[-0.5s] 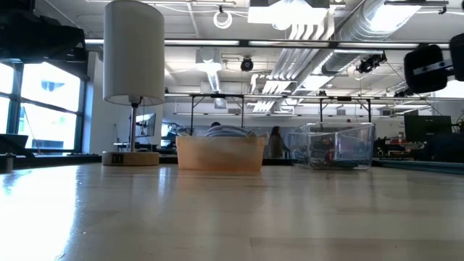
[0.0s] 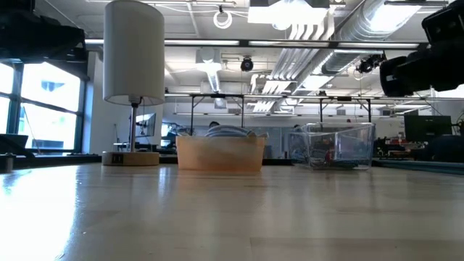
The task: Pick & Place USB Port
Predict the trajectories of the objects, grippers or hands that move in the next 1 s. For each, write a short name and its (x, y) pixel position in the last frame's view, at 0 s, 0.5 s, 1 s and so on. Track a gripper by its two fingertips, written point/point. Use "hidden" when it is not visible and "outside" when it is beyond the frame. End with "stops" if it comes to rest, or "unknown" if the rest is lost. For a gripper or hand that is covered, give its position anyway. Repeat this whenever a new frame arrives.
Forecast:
robot's right gripper: (395, 72)/(395, 72) (369, 70)/(369, 70) (359, 68)/(359, 68)

